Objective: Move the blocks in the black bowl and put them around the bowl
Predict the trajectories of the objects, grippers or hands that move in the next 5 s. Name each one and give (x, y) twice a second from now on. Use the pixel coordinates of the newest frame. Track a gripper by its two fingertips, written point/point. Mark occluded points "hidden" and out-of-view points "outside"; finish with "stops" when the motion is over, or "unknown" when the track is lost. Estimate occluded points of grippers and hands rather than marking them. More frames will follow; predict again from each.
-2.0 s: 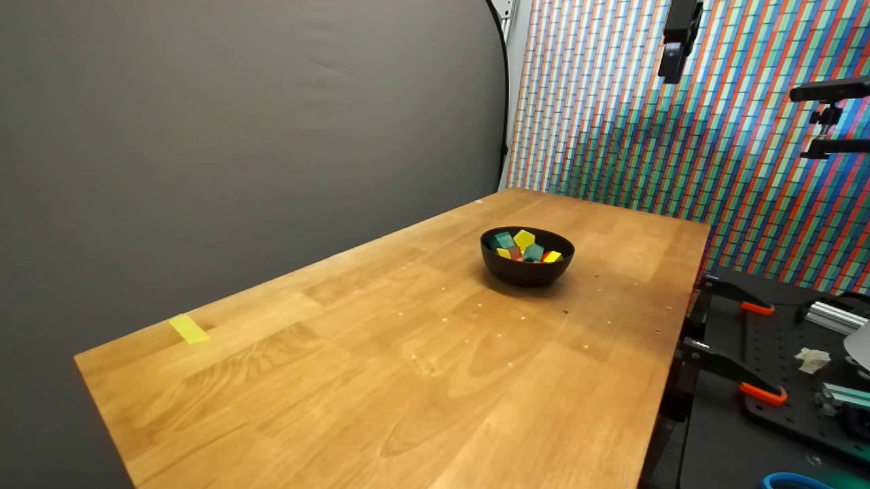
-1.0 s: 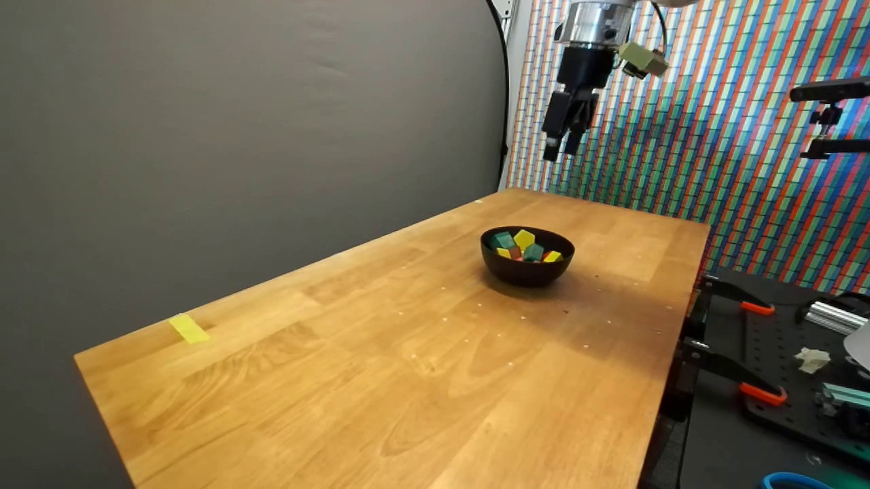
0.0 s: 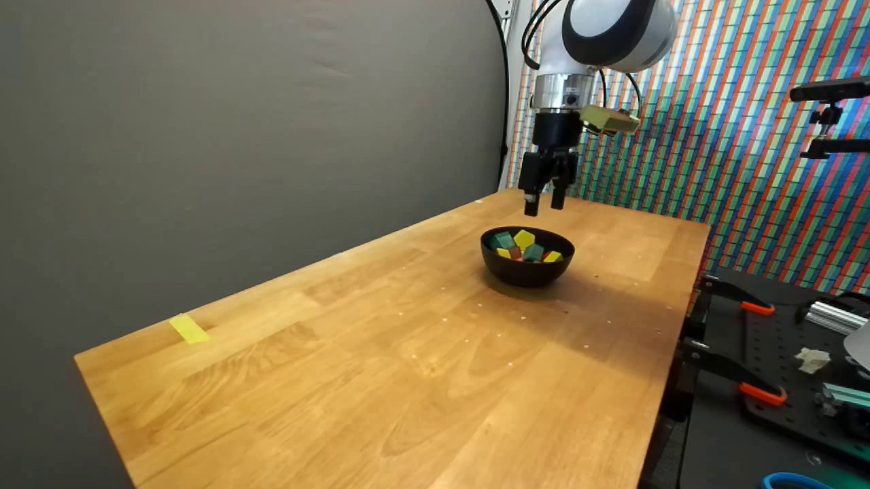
gripper: (555, 210)/(532, 216) (546, 236)/(523, 246) (541, 253)/(525, 261) (538, 257)/(530, 258) (532, 225)/(531, 225) (547, 232)/(532, 233) (554, 250)/(526, 251) (546, 260)/(519, 263) (533, 268)/(519, 273) (527, 270)/(526, 270) (526, 254)/(524, 254)

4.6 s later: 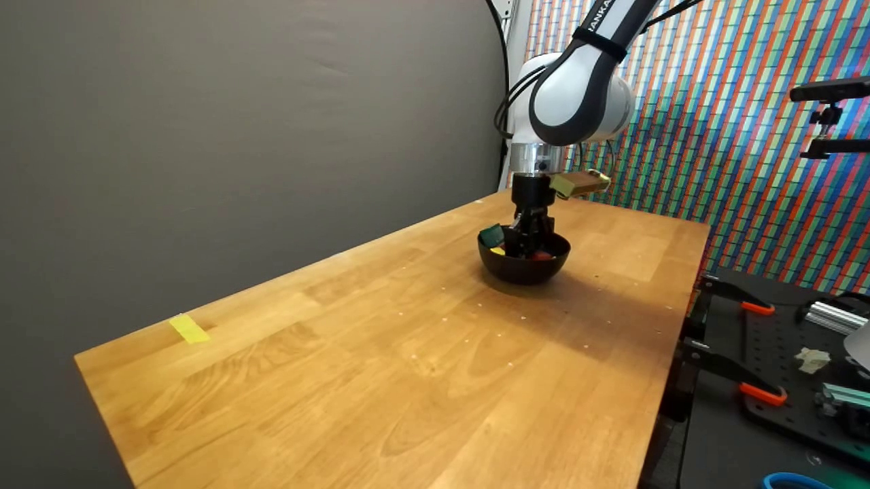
yellow block: hidden (521, 243) (539, 239) (542, 239) (542, 239) (542, 239) hidden hidden (531, 240) stops
gripper: (527, 269)/(526, 270) (527, 246)/(525, 246) (547, 229)/(534, 236) (562, 228)/(538, 241) (553, 225)/(528, 237) (559, 236)/(535, 251) (549, 243)/(537, 253) (538, 238)/(530, 249) (537, 219)/(520, 246) (536, 221)/(520, 248) (528, 233)/(519, 248)

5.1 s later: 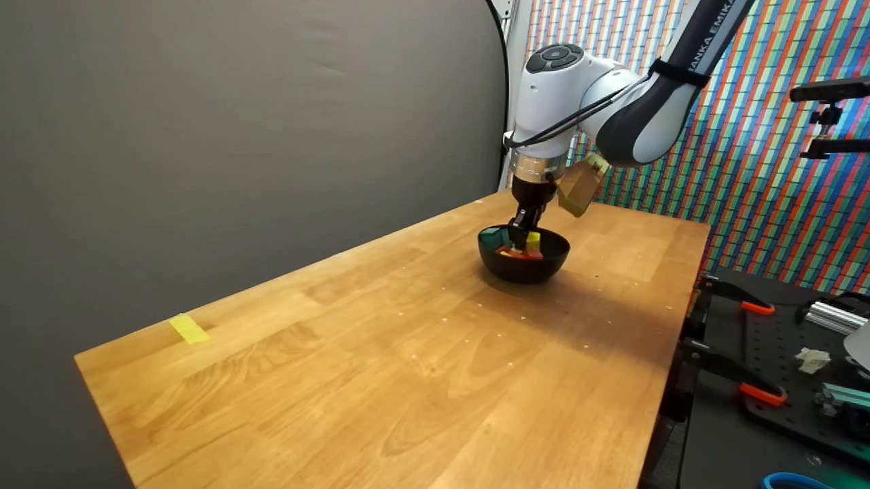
yellow block: (531, 242) (528, 232) (512, 204) (471, 217) (450, 259) (432, 292) stops
gripper: (528, 233)/(519, 248) (524, 224)/(517, 236) (508, 180)/(502, 192) (465, 209)/(458, 219) (432, 257)/(426, 269) (430, 261)/(422, 276) (463, 220)/(450, 244) (525, 213)/(506, 228) (533, 232)/(508, 240) (544, 245)/(520, 255) (538, 259)/(522, 267)

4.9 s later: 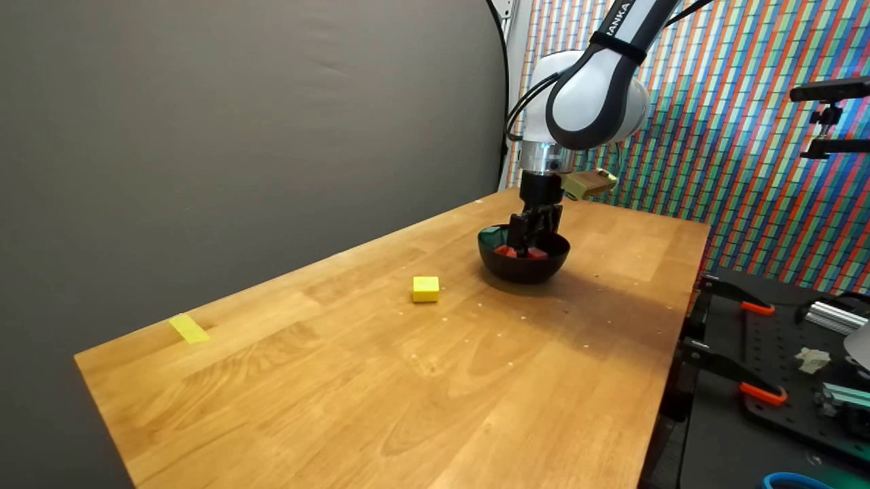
gripper: (539, 257)/(522, 266) (532, 261)/(525, 265) (523, 248)/(522, 249) (533, 245)/(518, 252) (543, 246)/(521, 258) (540, 258)/(527, 266) (538, 258)/(529, 264) (528, 220)/(527, 220) (546, 221)/(531, 228) (555, 237)/(533, 248) (545, 241)/(532, 246)

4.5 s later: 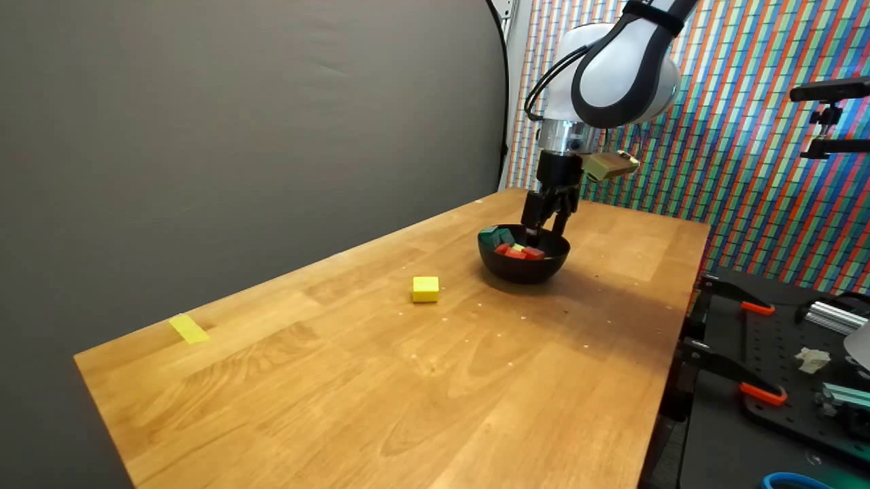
red block: (533, 255) (533, 255) (533, 255) (533, 255) (534, 255) (537, 245) (548, 218) (563, 230) (554, 273) (564, 316) (565, 322)
gripper: (555, 236)/(532, 247) (546, 241)/(533, 247) (541, 236)/(524, 243) (537, 245)/(522, 252) (534, 253)/(523, 259) (532, 251)/(524, 255) (548, 211)/(541, 214) (561, 227)/(558, 231) (543, 267)/(542, 275) (561, 312)/(560, 327) (551, 236)/(547, 265)

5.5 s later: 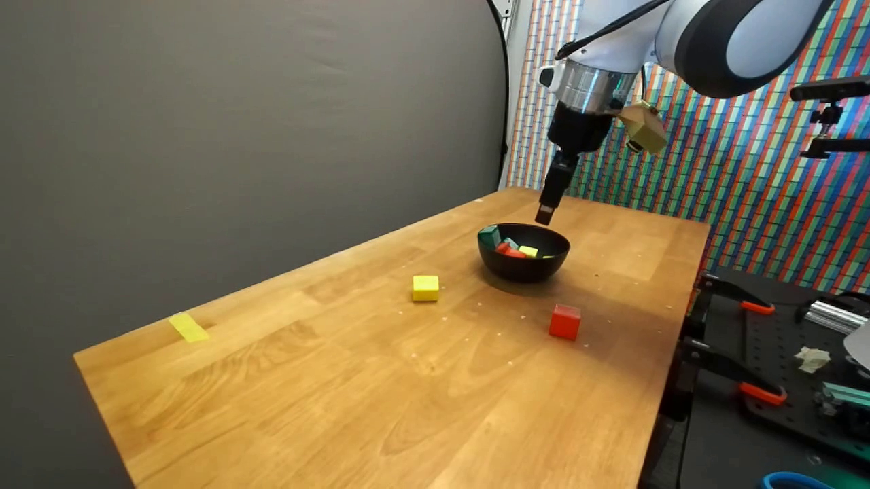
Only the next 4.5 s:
red block: (515, 257) (515, 257) (515, 257) (515, 257) (515, 257) (518, 258) (520, 260) (518, 253) (545, 214) (580, 216)
gripper: (550, 200)/(541, 223) (549, 215)/(542, 239) (523, 216)/(518, 236) (515, 228)/(513, 245) (518, 238)/(516, 258) (513, 255)/(508, 271) (515, 266)/(509, 277) (511, 261)/(506, 268) (535, 207)/(529, 214) (581, 211)/(573, 219)

